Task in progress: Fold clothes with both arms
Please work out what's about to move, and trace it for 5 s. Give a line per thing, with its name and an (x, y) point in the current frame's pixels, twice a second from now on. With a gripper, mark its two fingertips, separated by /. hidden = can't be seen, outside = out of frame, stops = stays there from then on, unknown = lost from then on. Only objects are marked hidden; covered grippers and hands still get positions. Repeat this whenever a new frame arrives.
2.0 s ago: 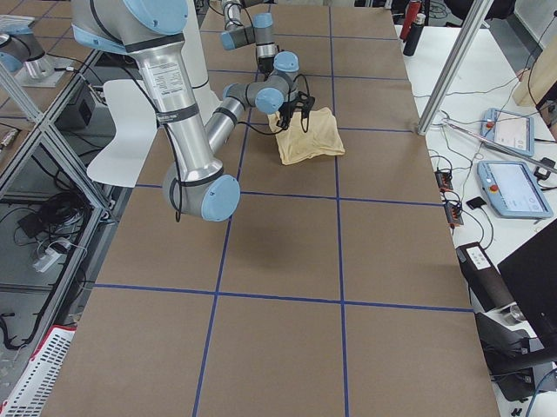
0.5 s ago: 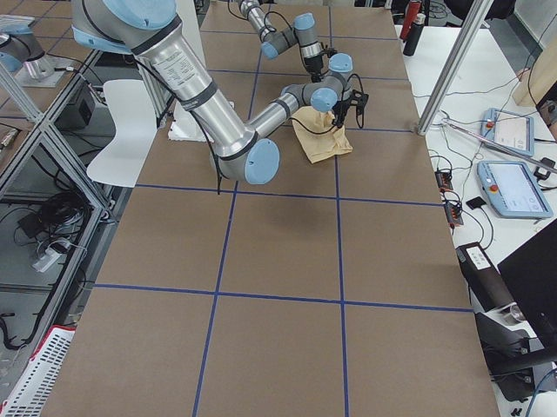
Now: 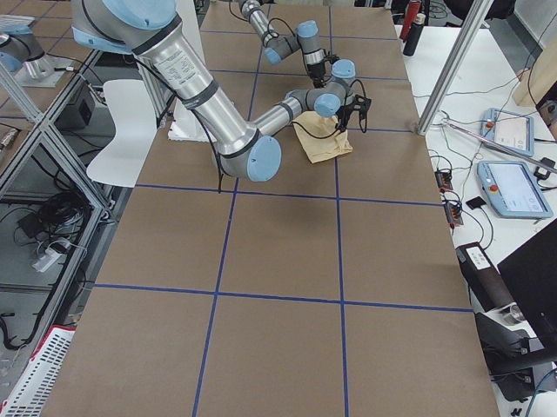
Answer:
robot's left gripper: (324, 104)/(325, 104) (325, 106)/(326, 106) (327, 100)/(330, 102) (324, 84)/(330, 87) (323, 80)/(328, 84) (323, 79)/(328, 84) (325, 78)/(330, 82) (327, 76)/(333, 80) (330, 73)/(336, 77) stops
robot's right gripper: (344, 131)/(343, 132) (343, 130)/(343, 131) (347, 124)/(344, 132) (338, 112)/(333, 129) (315, 119)/(314, 134) (317, 121)/(321, 135) (325, 120)/(329, 133) (340, 114)/(344, 127) (343, 113)/(348, 126) (338, 116)/(343, 129) (338, 115)/(343, 128)

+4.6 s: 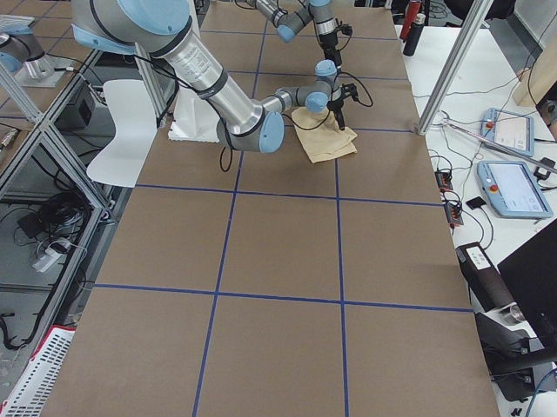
robot's left gripper: (332, 70)/(338, 74) (332, 70)/(339, 74) (331, 63)/(335, 67) (332, 36)/(330, 42) (339, 6)/(335, 15) outside/(336, 3) outside/(331, 5) outside outside outside outside
robot's right gripper: (338, 117)/(342, 130) (339, 113)/(344, 126) (347, 105)/(351, 119) (356, 114)/(359, 130) (351, 140)/(360, 157) (340, 184)/(350, 206) (331, 224)/(338, 248) (324, 237)/(327, 265) (320, 240)/(321, 269) (314, 248)/(315, 276) (306, 256)/(305, 285)

